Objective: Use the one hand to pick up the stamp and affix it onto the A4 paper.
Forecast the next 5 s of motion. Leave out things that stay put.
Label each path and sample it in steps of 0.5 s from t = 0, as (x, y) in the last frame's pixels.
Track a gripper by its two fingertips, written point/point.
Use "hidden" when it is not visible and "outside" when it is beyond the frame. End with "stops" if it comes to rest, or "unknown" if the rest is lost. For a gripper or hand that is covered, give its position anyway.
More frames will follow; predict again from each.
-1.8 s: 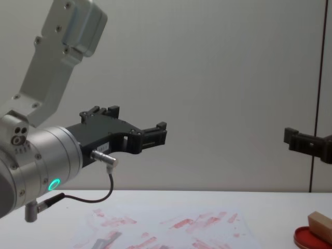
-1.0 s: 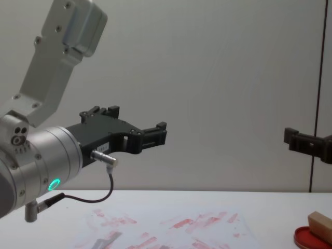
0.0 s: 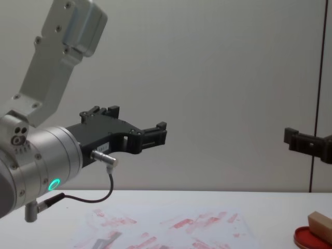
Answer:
wooden block stamp: (323, 227) (323, 227) (323, 227) (323, 227) (323, 227) (324, 228) (325, 230) (324, 230) (323, 228) (308, 193) (277, 170)
robot's right gripper: (285, 136)/(331, 127) (303, 161)/outside (324, 205)/outside (321, 229)/outside (316, 234)/outside (304, 237)/outside (298, 237)/(328, 217) (303, 233)/(320, 221) (301, 231)/(318, 220) (286, 190)/(304, 181) (253, 157)/(271, 149)

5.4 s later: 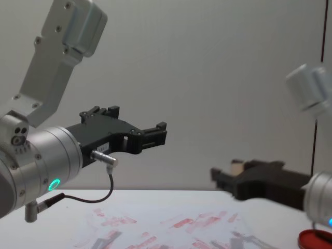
wooden block stamp: (238, 176) (211, 210) (207, 231) (210, 239) (211, 238) (202, 210) (209, 173) (253, 175) (301, 189) (319, 205) (326, 216)
robot's right gripper: (210, 176)/(228, 168) (182, 214)/(200, 205) (182, 230)/(200, 221) (188, 243)/(207, 235) (190, 248)/(208, 240) (177, 207)/(195, 201) (182, 167)/(200, 163) (233, 173)/(252, 168) (276, 186)/(295, 182) (294, 203)/(314, 197) (303, 215)/(322, 209)

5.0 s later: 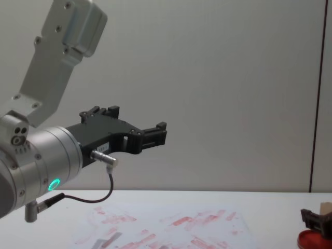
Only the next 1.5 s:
wooden block stamp: (326, 216) (325, 222) (327, 238) (327, 238)
robot's right gripper: (303, 215)/(322, 209) (299, 217)/(321, 210) (290, 221)/(329, 208) (289, 221)/(329, 208)

